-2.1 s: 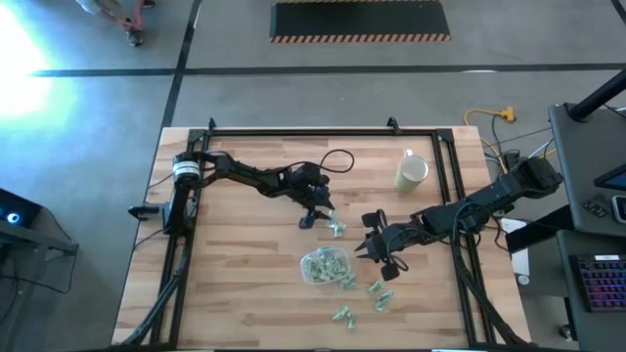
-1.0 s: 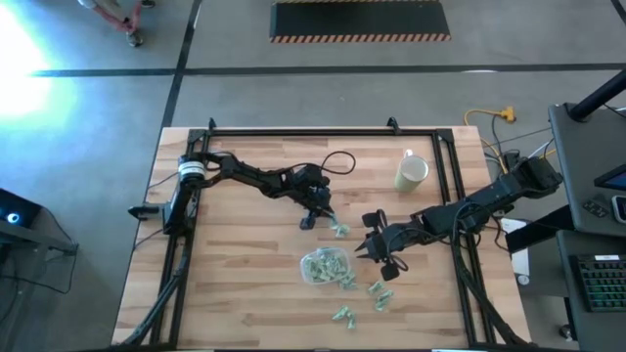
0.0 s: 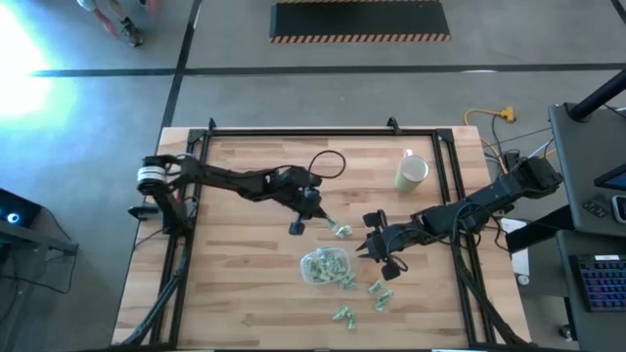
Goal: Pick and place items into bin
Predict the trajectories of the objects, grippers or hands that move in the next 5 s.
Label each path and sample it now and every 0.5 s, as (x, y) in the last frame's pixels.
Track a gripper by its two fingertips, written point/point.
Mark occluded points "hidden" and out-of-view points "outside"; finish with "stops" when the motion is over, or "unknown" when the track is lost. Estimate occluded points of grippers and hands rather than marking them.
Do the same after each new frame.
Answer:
green wrapped candy: (332, 222) (322, 250) (317, 266) stops
robot's left gripper: (326, 216)/(326, 216) (320, 245)/(320, 245) (311, 263)/(311, 263) (313, 263)/(313, 263) (316, 256)/(312, 263) (317, 252)/(312, 261) (316, 241)/(312, 251) stops
robot's right gripper: (359, 255)/(358, 251) (362, 255)/(360, 251) (362, 254)/(361, 250) (362, 254)/(361, 250) (362, 251)/(361, 247) (356, 247)/(355, 238) (350, 240)/(349, 230) (349, 236)/(349, 227) (349, 233)/(349, 228) (351, 223)/(351, 223) (353, 220)/(353, 220)

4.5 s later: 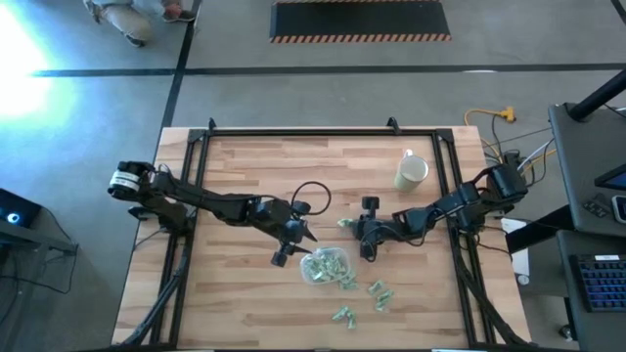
green wrapped candy: (346, 223) (346, 237) (346, 250) (344, 262) (341, 269) (339, 267) (342, 265) stops
robot's right gripper: (351, 223)/(351, 223) (353, 220)/(353, 220) (353, 246)/(353, 246) (349, 265)/(349, 265) (346, 265)/(346, 265) (346, 265)/(345, 261) (346, 263)/(343, 257) (351, 254)/(350, 251) (365, 251)/(364, 248) (369, 270)/(368, 267) (372, 291)/(370, 287)

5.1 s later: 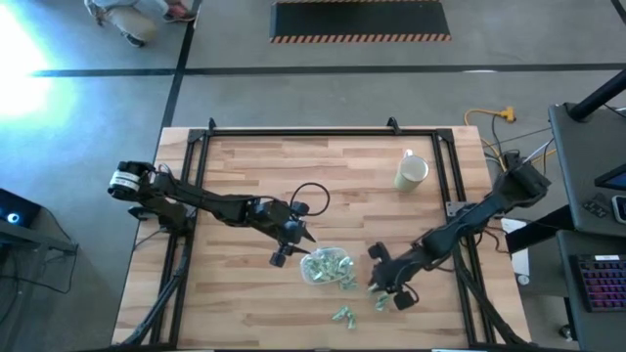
green wrapped candy: (376, 287) (375, 288) (375, 289) (372, 288) (358, 280) (344, 272) (333, 265) stops
robot's right gripper: (372, 291)/(370, 286) (373, 292)/(369, 282) (373, 292)/(370, 282) (371, 293)/(369, 285) (367, 284)/(367, 284) (350, 267)/(350, 267) (333, 262)/(333, 262) (330, 255)/(330, 255) (331, 264)/(330, 261) (331, 263)/(329, 257) (333, 258)/(332, 254)

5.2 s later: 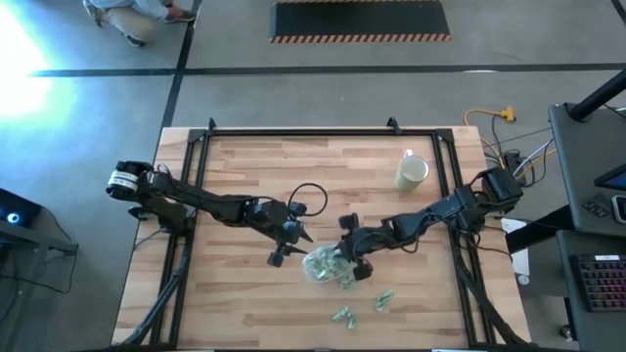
clear plastic bin: (327, 264) (331, 251) (331, 248) stops
green wrapped candy: (320, 266) (324, 253) (324, 250) stops
green wrapped candy: (332, 263) (335, 249) (335, 247) stops
robot's left gripper: (312, 243)/(308, 252) (311, 243)/(308, 252) (311, 243)/(308, 252) (311, 243)/(307, 253) (312, 255)/(308, 265) (324, 270)/(319, 280) (340, 284)/(335, 294) (348, 279)/(344, 289) (346, 282)/(342, 289) (346, 278)/(343, 284) (342, 280)/(342, 280)
robot's right gripper: (334, 254)/(333, 251) (335, 239)/(335, 236) (336, 235)/(336, 232) (342, 261)/(340, 254) (371, 299)/(367, 293) (387, 297)/(385, 292) (387, 293)/(386, 288) (387, 283)/(386, 278) stops

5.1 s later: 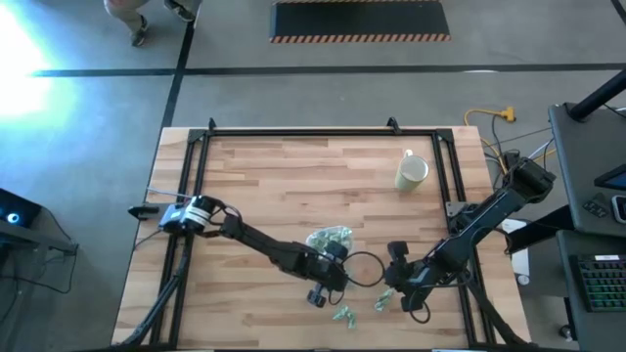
robot's left gripper: (342, 280)/(342, 280) (331, 289)/(331, 289) (303, 278)/(303, 278) (303, 274)/(301, 280) (300, 272)/(299, 279) (304, 274)/(302, 280) (303, 276)/(303, 277) (304, 271)/(304, 271) (312, 261)/(312, 261) (324, 241)/(324, 241) (323, 241)/(323, 241)

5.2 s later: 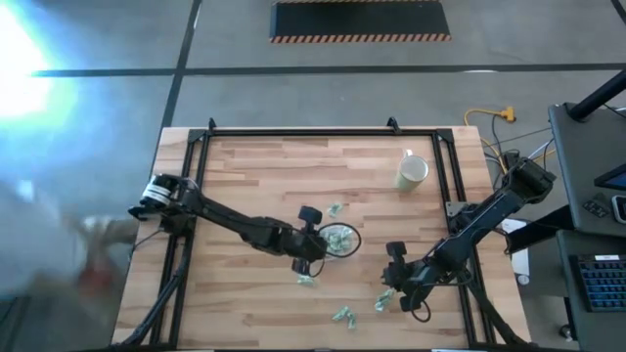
green wrapped candy: (335, 209) (335, 209) (335, 209) (335, 209) (335, 209) (334, 207) (331, 214) (328, 237) (326, 247) stops
robot's left gripper: (324, 239)/(324, 239) (329, 203)/(329, 203) (333, 198)/(332, 200) (337, 199)/(334, 210) (337, 200)/(334, 212) (334, 200)/(333, 208) (334, 199)/(334, 199) (335, 221)/(335, 221) (332, 238)/(332, 238) (332, 234)/(329, 244) (318, 238)/(314, 252)

